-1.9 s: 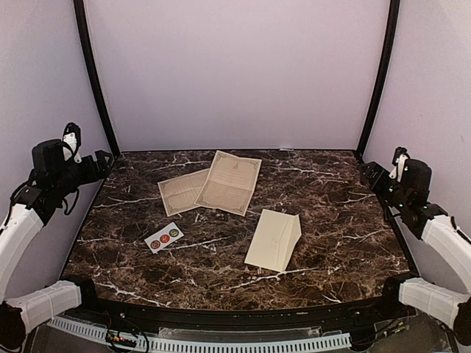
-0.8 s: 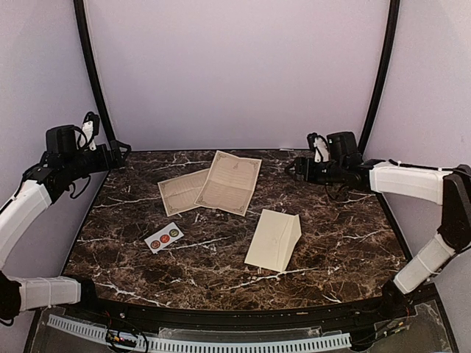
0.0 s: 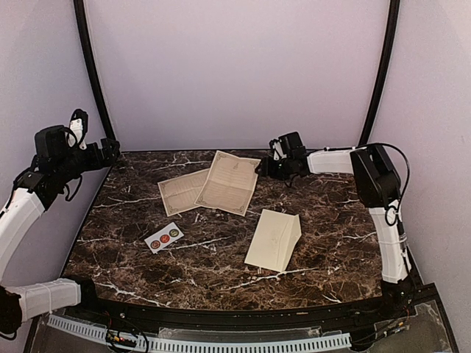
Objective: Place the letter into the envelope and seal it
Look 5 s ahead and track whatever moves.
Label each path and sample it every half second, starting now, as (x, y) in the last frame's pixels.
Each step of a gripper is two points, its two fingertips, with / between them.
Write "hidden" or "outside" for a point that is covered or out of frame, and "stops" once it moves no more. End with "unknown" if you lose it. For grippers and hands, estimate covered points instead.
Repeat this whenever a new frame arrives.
letter sheet with sailboat emblem: (229, 183) (229, 183) (223, 187) (249, 165) (266, 168) (257, 168) (240, 160) (238, 155) (218, 166) (204, 176) (220, 211)
robot's left gripper: (94, 148)/(119, 144) (95, 149)/(119, 144) (99, 156)/(124, 152) (112, 162)/(135, 158) (157, 161)/(174, 156) (202, 165)/(213, 167) (204, 160)/(211, 162) (210, 170)/(210, 171) (197, 164)/(198, 164) (181, 160)/(181, 160) (227, 202)/(227, 202)
robot's right gripper: (256, 171)/(268, 174) (249, 169)/(257, 171) (248, 171)/(248, 171) (261, 140)/(261, 140) (282, 139)/(282, 139) (279, 137)/(279, 137) (279, 122)/(279, 122) (279, 119)/(279, 119) (276, 127)/(275, 127) (295, 134)/(297, 135) (286, 175)/(289, 167)

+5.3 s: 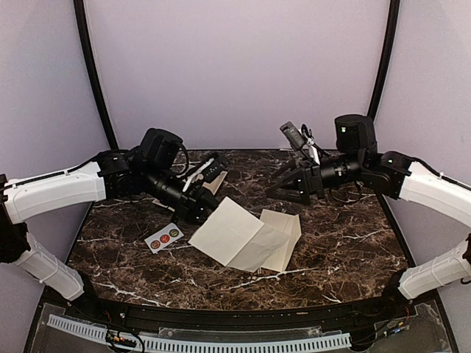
letter sheet with sailboat emblem: (238, 237) (234, 235) (238, 237) (243, 237) (249, 219) (253, 190) (252, 170) (245, 171) (243, 180) (241, 196) (238, 228)
robot's left gripper: (230, 223)/(230, 223) (228, 226)/(228, 226) (228, 225)/(228, 225) (229, 221)/(229, 221) (179, 154)/(189, 171) (187, 177)/(194, 190) (208, 185)/(210, 197) (220, 187)/(220, 198) (222, 190)/(222, 191) (221, 193)/(221, 194) (222, 220)/(222, 221)
robot's right gripper: (267, 194)/(265, 184) (251, 226)/(248, 218) (253, 236)/(252, 230) (256, 233)/(256, 233) (262, 215)/(262, 215) (270, 185)/(270, 185) (275, 164)/(275, 164) (265, 170)/(265, 170) (264, 169)/(264, 169) (278, 169)/(283, 163) (261, 182)/(268, 170)

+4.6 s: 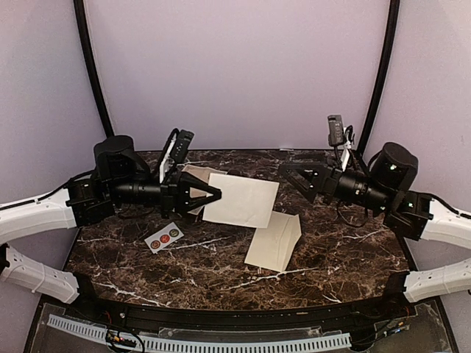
letter sheet with sailboat emblem: (241, 200) (238, 231) (238, 233) (239, 234) (239, 235) (239, 239) (239, 241) (237, 229) (230, 170) (225, 148) (223, 138)
robot's left gripper: (221, 194)/(221, 195) (221, 224)/(221, 224) (221, 225)/(221, 225) (222, 223)/(222, 223) (209, 193)/(213, 213) (220, 204)/(220, 219) (224, 215)/(224, 220) (224, 214)/(224, 214) (203, 161)/(203, 161) (187, 135)/(186, 135) (190, 138)/(190, 138)
robot's right gripper: (280, 168)/(286, 159) (252, 203)/(258, 191) (246, 227)/(249, 218) (246, 225)/(246, 225) (247, 227)/(247, 227) (245, 233)/(245, 233) (245, 233)/(245, 233) (245, 227)/(251, 215) (262, 190)/(274, 180) (230, 165)/(237, 160) (227, 152)/(229, 148)

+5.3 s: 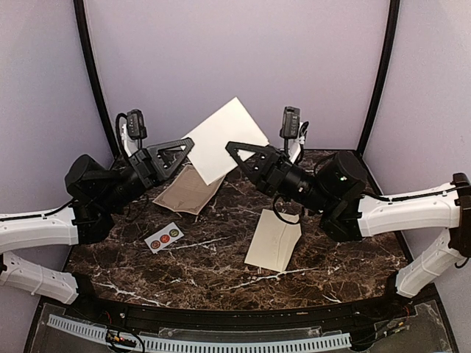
letter sheet with sailboat emblem: (225, 140) (254, 137) (313, 178) (326, 215) (314, 226) (304, 229) (289, 230) (276, 224) (265, 223) (269, 239) (267, 241)
cream envelope: (273, 240) (273, 240) (273, 240) (273, 240) (273, 240) (267, 239) (256, 239) (248, 238) (243, 237) stops
robot's left gripper: (192, 141)/(192, 141) (204, 165)/(209, 162) (212, 205)/(227, 204) (218, 216)/(233, 215) (219, 220)/(233, 218) (218, 221)/(233, 220) (216, 223)/(231, 222) (205, 221)/(220, 218) (209, 225)/(224, 224) (214, 229)/(229, 229) (216, 235)/(229, 236)
robot's right gripper: (228, 145)/(228, 145) (259, 140)/(259, 140) (324, 181)/(324, 181) (330, 218)/(330, 218) (317, 225)/(317, 225) (308, 228)/(308, 228) (289, 229)/(289, 229) (290, 213)/(290, 213) (266, 225)/(266, 225) (280, 239)/(280, 239) (276, 240)/(276, 240)

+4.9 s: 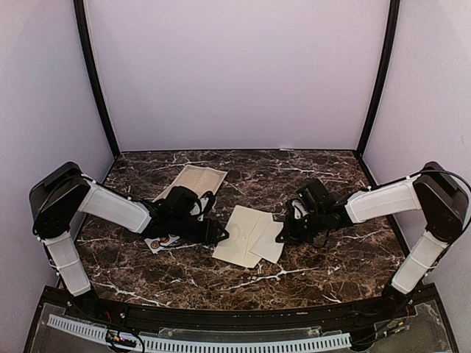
letter sheet with sailboat emblem: (268, 241) (262, 240) (258, 238) (255, 238) (253, 236) (255, 234) (256, 234) (256, 234) (255, 233) (252, 233) (249, 232)
robot's left gripper: (215, 235)/(228, 236) (219, 235)/(230, 236) (220, 236)/(231, 236) (221, 236)/(232, 236) (222, 237)/(232, 237) (213, 227)/(224, 228) (216, 223)/(228, 222) (217, 230)/(228, 229) (220, 229)/(228, 228) stops
robot's right gripper: (277, 240)/(277, 240) (271, 239)/(271, 239) (266, 239)/(266, 239) (262, 238)/(262, 238) (253, 235)/(253, 235) (254, 222)/(266, 224) (263, 220)/(272, 220) (269, 230)/(273, 230) (266, 229)/(268, 229) (258, 228)/(260, 228) (250, 227)/(252, 227)

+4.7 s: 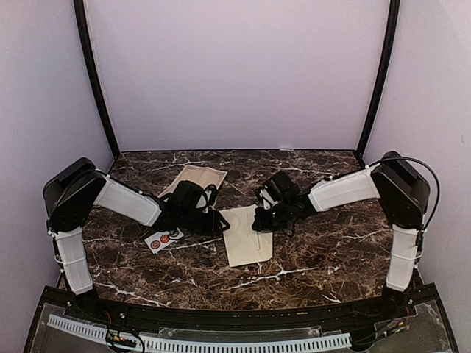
robot's left gripper: (222, 227)/(229, 227) (222, 227)/(229, 226) (218, 223)/(227, 222) (213, 234)/(220, 234) (216, 235)/(221, 234) (217, 235)/(222, 234) (218, 234)/(222, 234) (217, 234)/(222, 233) (193, 194)/(208, 190) (163, 211)/(176, 201) (166, 212)/(176, 203)
robot's right gripper: (253, 228)/(255, 228) (248, 227)/(251, 227) (249, 223)/(255, 223) (251, 230)/(254, 230) (250, 234)/(252, 235) (247, 235)/(249, 235) (246, 234)/(246, 234) (245, 233)/(246, 233) (243, 207)/(258, 208) (258, 200)/(275, 201) (260, 201)/(278, 202)

